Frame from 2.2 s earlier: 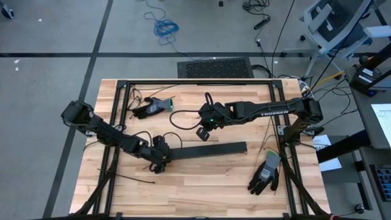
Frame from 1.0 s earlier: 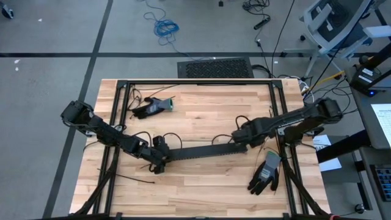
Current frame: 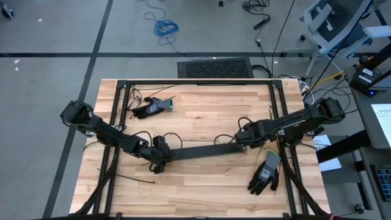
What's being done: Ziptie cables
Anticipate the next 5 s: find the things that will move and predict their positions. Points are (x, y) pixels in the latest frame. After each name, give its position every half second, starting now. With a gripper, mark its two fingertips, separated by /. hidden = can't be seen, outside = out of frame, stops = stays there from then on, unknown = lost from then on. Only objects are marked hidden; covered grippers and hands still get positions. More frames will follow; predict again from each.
black zip tie: (156, 160) (154, 159) (153, 157) (152, 156) (152, 156) (152, 156) (152, 156) (150, 156) (149, 156) (150, 152) (154, 153)
robot's left gripper: (168, 153)/(169, 163) (165, 151)/(165, 161) (164, 151)/(164, 162) (160, 138)/(162, 152) (142, 144)/(145, 155) (149, 148)/(150, 149) (151, 147)/(151, 147) (158, 149)/(158, 149) (159, 149)/(159, 149) (158, 144)/(158, 144) (154, 143)/(154, 143)
robot's right gripper: (253, 144)/(253, 144) (252, 140)/(252, 140) (245, 141)/(248, 139) (244, 140)/(250, 136) (257, 138)/(258, 137) (254, 139)/(254, 139) (245, 145)/(245, 145) (237, 147)/(237, 147) (236, 148)/(236, 148) (237, 148)/(237, 148) (245, 147)/(245, 147)

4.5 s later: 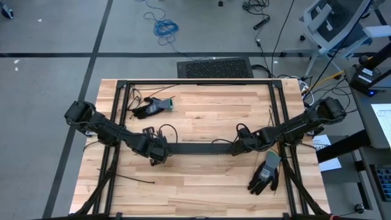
black zip tie: (150, 152) (154, 153) (156, 154) (158, 154) stops
robot's left gripper: (158, 144)/(158, 144) (154, 143)/(154, 143) (180, 135)/(180, 135) (177, 118)/(177, 118) (164, 128)/(164, 128) (164, 126)/(164, 126) (163, 124)/(163, 124) (161, 122)/(161, 122) (146, 110)/(146, 110) (141, 104)/(141, 104) (154, 137)/(154, 137)
robot's right gripper: (237, 148)/(237, 148) (245, 147)/(245, 147) (249, 135)/(249, 135) (227, 117)/(227, 117) (228, 118)/(228, 118) (246, 123)/(246, 123) (241, 124)/(241, 124) (244, 120)/(244, 120) (248, 114)/(248, 114) stops

